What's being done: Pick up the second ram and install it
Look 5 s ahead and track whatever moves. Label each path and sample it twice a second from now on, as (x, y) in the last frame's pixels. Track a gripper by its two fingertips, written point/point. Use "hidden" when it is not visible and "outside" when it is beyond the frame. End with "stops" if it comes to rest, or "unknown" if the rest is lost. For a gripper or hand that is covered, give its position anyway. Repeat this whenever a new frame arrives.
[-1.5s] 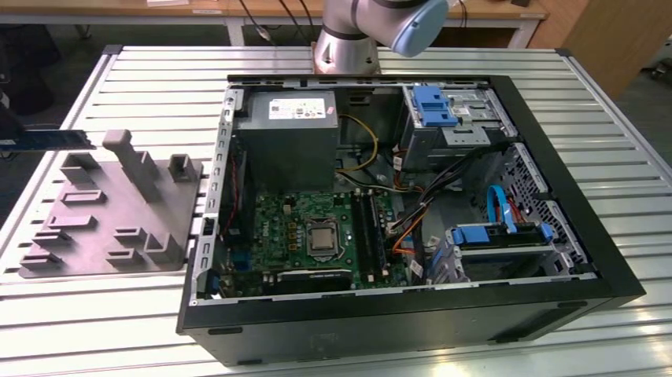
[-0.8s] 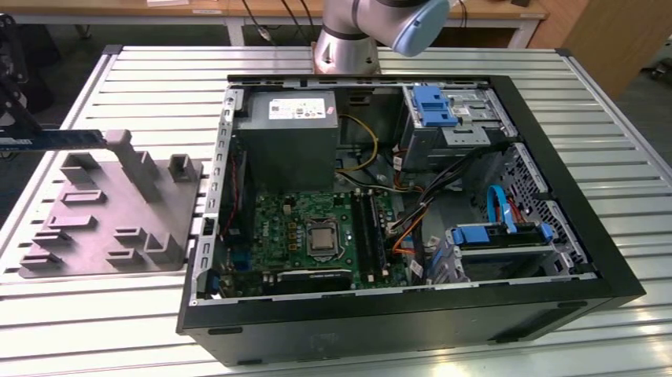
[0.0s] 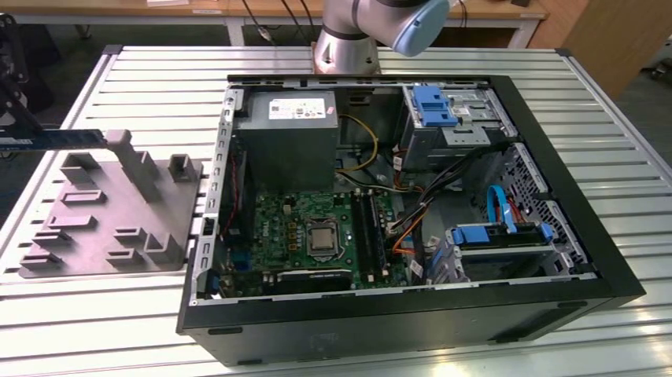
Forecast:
blue RAM stick: (25, 140) (26, 138) (27, 137) (27, 135) (41, 134) (56, 134) (70, 134) (85, 134) (101, 133) (115, 133) (131, 132)
gripper: (31, 151)/(30, 152) (27, 147)/(27, 148) (26, 146)/(25, 147) (30, 146)/(29, 147) (41, 145)/(41, 146) (56, 144)/(55, 145) (72, 144)/(71, 145) (87, 143)/(86, 144) (101, 142)/(101, 143) (115, 141)/(114, 142) (128, 141)/(128, 142)

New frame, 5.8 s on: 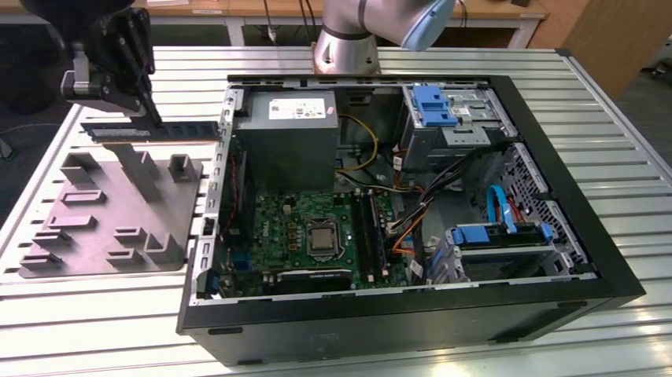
blue RAM stick: (151, 132) (163, 132) (174, 131) (186, 131) (198, 131) (210, 130) (222, 130) (236, 130) (249, 130) (262, 129) (275, 128)
gripper: (149, 140)/(148, 141) (161, 139)/(160, 140) (172, 138)/(172, 139) (184, 138)/(183, 139) (196, 137)/(195, 138) (208, 137)/(208, 137) (220, 136)/(220, 137) (233, 135)/(233, 136) (247, 134)/(247, 135) (260, 134)/(260, 135) (274, 133)/(274, 134)

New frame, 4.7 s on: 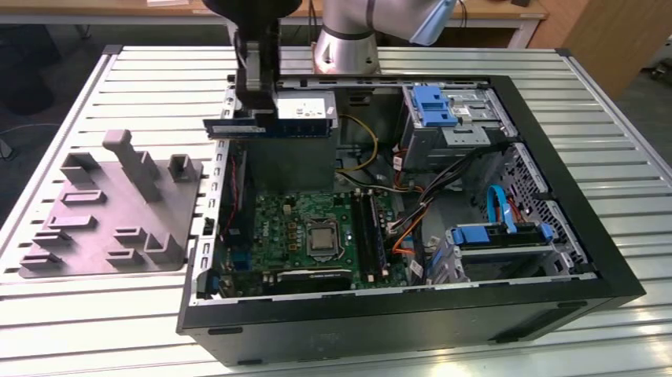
blue RAM stick: (268, 129) (280, 128) (293, 128) (306, 127) (320, 127) (329, 127) (333, 127) (333, 131) (333, 137) (334, 146) (336, 153)
gripper: (266, 133)/(266, 134) (280, 133)/(280, 134) (293, 132)/(293, 133) (306, 131)/(306, 132) (320, 131)/(320, 132) (332, 130)/(332, 131) (333, 130)/(333, 131) (333, 133)/(333, 134) (333, 140)/(333, 140) (333, 148)/(333, 149) (334, 157)/(334, 158)

